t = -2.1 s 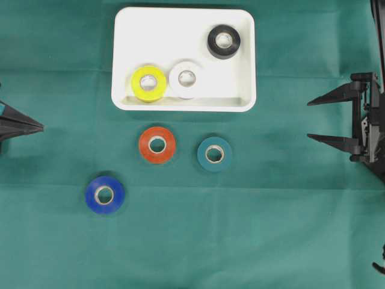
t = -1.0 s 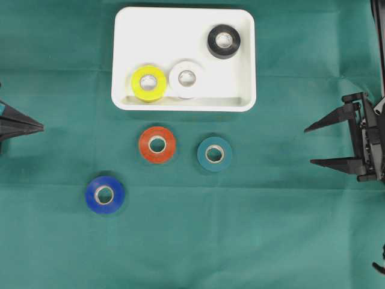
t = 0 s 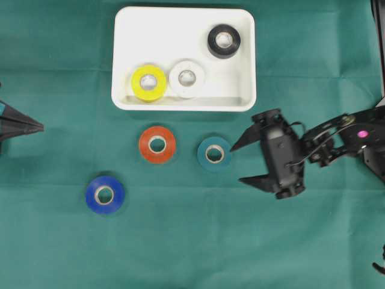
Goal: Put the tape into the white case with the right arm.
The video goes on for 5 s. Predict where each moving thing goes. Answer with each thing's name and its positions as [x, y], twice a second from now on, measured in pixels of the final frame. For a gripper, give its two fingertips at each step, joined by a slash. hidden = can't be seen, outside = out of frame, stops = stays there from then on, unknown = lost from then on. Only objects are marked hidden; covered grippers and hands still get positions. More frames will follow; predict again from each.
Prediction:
teal tape roll: [215, 154] [215, 154] [215, 154] [215, 154] [215, 154] [215, 153] [213, 151] [210, 150] [214, 135] [219, 92] [224, 78]
robot's right gripper: [244, 177]/[238, 154] [229, 177]/[224, 155] [223, 172]/[219, 151] [223, 174]/[219, 153] [222, 175]/[219, 154] [220, 171]/[218, 158] [218, 165]/[217, 161] [216, 168]/[216, 163] [216, 155]/[216, 150] [220, 109]/[221, 105] [224, 92]/[225, 88]

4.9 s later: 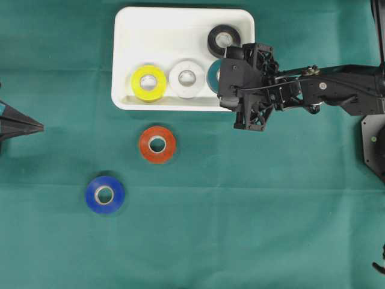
teal tape roll: [224, 76] [223, 84] stops
robot's right gripper: [223, 92]/[224, 88] [224, 104]/[231, 76] [243, 102]/[251, 73] [295, 107]/[304, 78] [317, 112]/[324, 83] [311, 136]/[313, 106] [311, 144]/[311, 115] [287, 153]/[285, 123] [238, 160]/[235, 130] [186, 171]/[183, 142] [158, 180]/[155, 151]

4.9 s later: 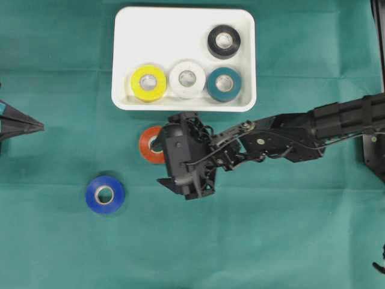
red tape roll: [157, 144] [157, 144] [157, 144] [157, 145] [154, 148] [150, 138] [147, 129] hidden hidden [190, 39] [192, 40]
robot's right gripper: [161, 180]/[158, 151] [159, 174]/[157, 146] [161, 173]/[161, 146] [158, 171]/[159, 144] [156, 163]/[156, 158] [151, 156]/[151, 151] [151, 138]/[152, 133] [155, 88]/[156, 83] [165, 59]/[167, 55] [188, 51]/[195, 37] [186, 64]/[200, 34]

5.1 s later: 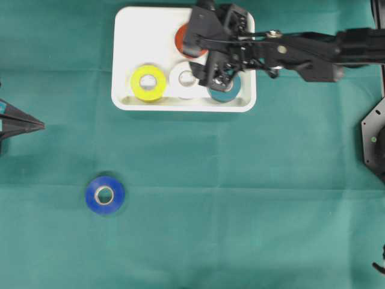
robot's right gripper: [191, 65]/[204, 35] [239, 76]/[252, 45] [284, 90]/[297, 58] [310, 106]/[321, 75] [307, 144]/[307, 111] [309, 154]/[306, 125] [285, 163]/[281, 133] [219, 178]/[213, 148] [160, 201]/[154, 171] [114, 219]/[108, 188] [112, 214]/[111, 183]

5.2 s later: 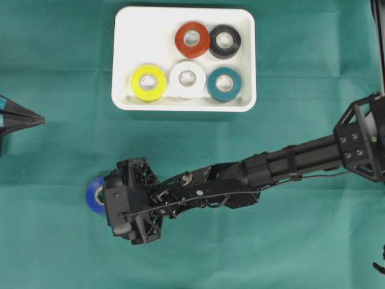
blue tape roll: [105, 194] [105, 194] [105, 194] [105, 193] [103, 189] [100, 183] [99, 137] [108, 64] hidden hidden [147, 42]
robot's right gripper: [112, 220]/[111, 190] [109, 216]/[110, 186] [109, 215]/[110, 198] [110, 210]/[111, 203] [110, 204]/[111, 199] [106, 201]/[107, 196] [99, 154]/[100, 150] [113, 70]/[115, 66] [124, 63]/[126, 59] [145, 56]/[147, 52] [140, 64]/[154, 39]

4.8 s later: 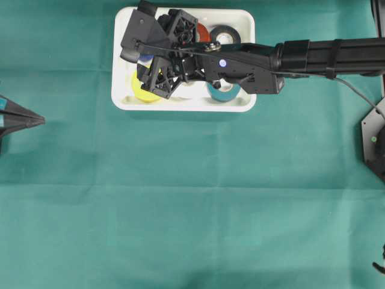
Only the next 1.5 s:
robot's right gripper: [141, 63]/[154, 39] [142, 65]/[155, 40] [189, 71]/[202, 45] [240, 85]/[252, 58]

